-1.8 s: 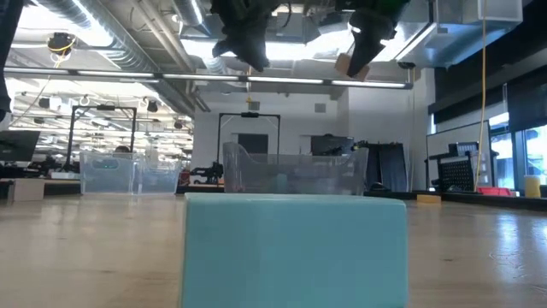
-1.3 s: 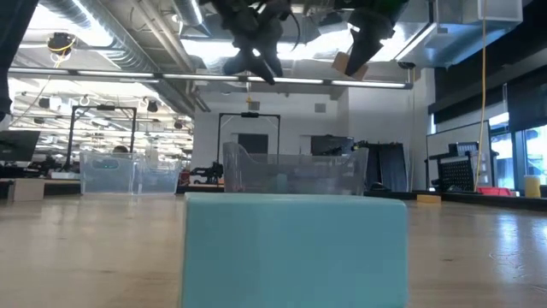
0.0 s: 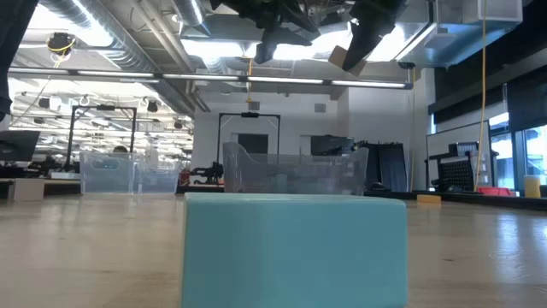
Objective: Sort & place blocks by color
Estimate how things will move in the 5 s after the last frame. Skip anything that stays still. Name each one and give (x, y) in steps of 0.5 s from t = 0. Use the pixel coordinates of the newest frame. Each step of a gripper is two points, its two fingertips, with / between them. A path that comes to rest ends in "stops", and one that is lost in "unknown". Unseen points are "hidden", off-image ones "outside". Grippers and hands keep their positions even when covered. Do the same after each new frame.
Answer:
robot's left gripper: (311, 42)/(315, 31) (306, 55)/(312, 46) (307, 54)/(313, 45) (308, 52)/(314, 43) (313, 46)/(317, 37) (317, 44)/(321, 37) (321, 38)/(324, 31) (315, 44)/(319, 35) (318, 40)/(320, 27) (317, 43)/(319, 41) (326, 43)/(326, 41)
robot's right gripper: (345, 71)/(346, 70) (345, 71)/(346, 70) (345, 71)/(346, 70) (345, 71)/(346, 70) (345, 71)/(345, 70) (345, 71)/(345, 69) (344, 70)/(344, 69) (342, 69)/(343, 68) (342, 69)/(342, 68) (341, 69)/(342, 68) (333, 63)/(333, 63)

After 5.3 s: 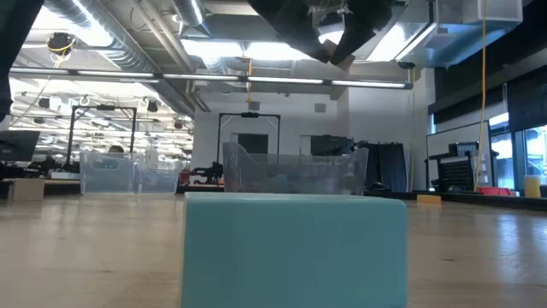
wooden block: (338, 56) (338, 55) (338, 55) (338, 55) (338, 55) (338, 55) (339, 55) (340, 55) (314, 55) (262, 55) (197, 61)
robot's left gripper: (328, 58)/(329, 58) (329, 59)/(330, 59) (330, 58)/(331, 58) (330, 58)/(331, 57) (335, 52)/(335, 52) (335, 49)/(335, 51) (335, 50)/(336, 51) (335, 50)/(336, 49) (309, 55)/(310, 54) (255, 47)/(258, 46) (185, 58)/(192, 59)
robot's right gripper: (333, 64)/(333, 64) (333, 64)/(333, 64) (333, 64)/(333, 63) (333, 63)/(333, 63) (333, 64)/(334, 63) (333, 63)/(333, 63) (333, 63)/(333, 64) (333, 63)/(333, 64) (337, 49)/(337, 50) (355, 13)/(354, 18) (357, 16)/(356, 20)

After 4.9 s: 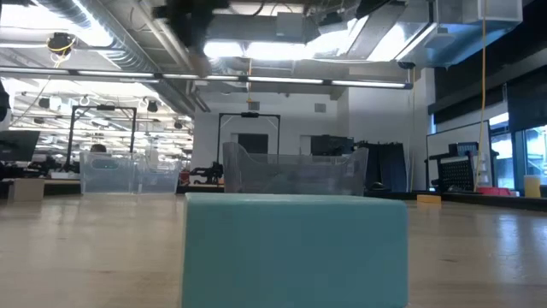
robot's left gripper: (194, 56)/(201, 56) (164, 45)/(170, 38) outside outside outside outside outside outside (4, 33)/(29, 17) (37, 67)/(71, 64) (18, 138)/(59, 139)
robot's right gripper: (357, 16)/(356, 20) (357, 16)/(356, 20) (357, 16)/(356, 20) (353, 13)/(353, 18) (353, 13)/(353, 17) (353, 13)/(353, 17) (349, 9)/(350, 14) stops

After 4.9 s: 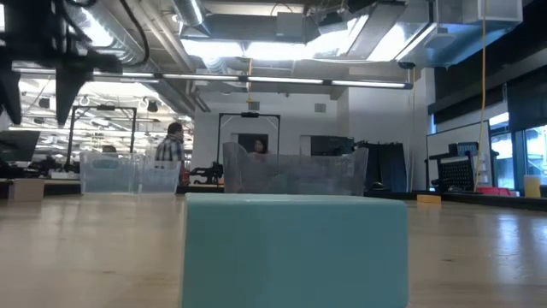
wooden block: (28, 190) (28, 190) (28, 190) (28, 190) (28, 190) (34, 190) (53, 180) (78, 156) (104, 132) (119, 118) hidden
robot's left gripper: (17, 126)/(57, 128) (49, 164)/(83, 163) (39, 174)/(74, 174) outside/(25, 166) (0, 179)/(41, 183) (14, 187)/(51, 188) (16, 194)/(52, 196) (35, 200)/(56, 200) (92, 173)/(108, 173) (91, 96)/(98, 88) outside

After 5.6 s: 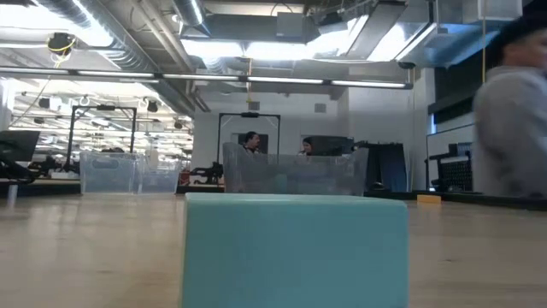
wooden block: hidden hidden hidden hidden hidden hidden hidden hidden hidden (324, 177) (292, 134)
robot's left gripper: outside outside outside outside outside (80, 13)/outside (119, 36)/(136, 27) (126, 41)/(144, 33) stops
robot's right gripper: outside outside outside outside (355, 19)/(355, 31) (350, 89)/(348, 93) (340, 150)/(332, 149) (339, 184)/(331, 181) (339, 202)/(331, 199) (327, 183)/(324, 182) (298, 138)/(296, 139)

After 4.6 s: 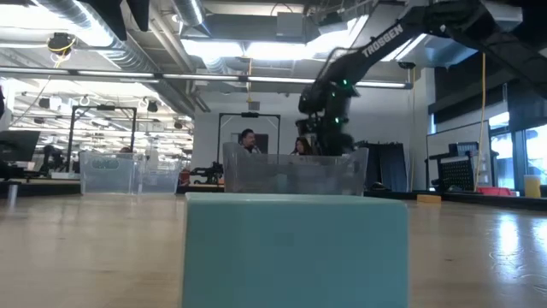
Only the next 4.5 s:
wooden block: (324, 177) (285, 123) (209, 56) (195, 41) (181, 26) (178, 24) (176, 23) (174, 21) (172, 18) (171, 16)
robot's left gripper: (126, 41)/(144, 33) (130, 42)/(148, 35) (126, 40)/(143, 33) (125, 29)/(143, 19) (156, 19)/(175, 4) (158, 20)/(177, 5) (158, 24)/(177, 10) (159, 31)/(178, 20) (164, 29)/(177, 21) (164, 27)/(177, 19)
robot's right gripper: (323, 175)/(321, 174) (290, 130)/(287, 131) (216, 69)/(209, 69) (194, 49)/(191, 48) (183, 39)/(183, 36) (185, 42)/(186, 38) (182, 38)/(183, 35) (178, 33)/(179, 30) stops

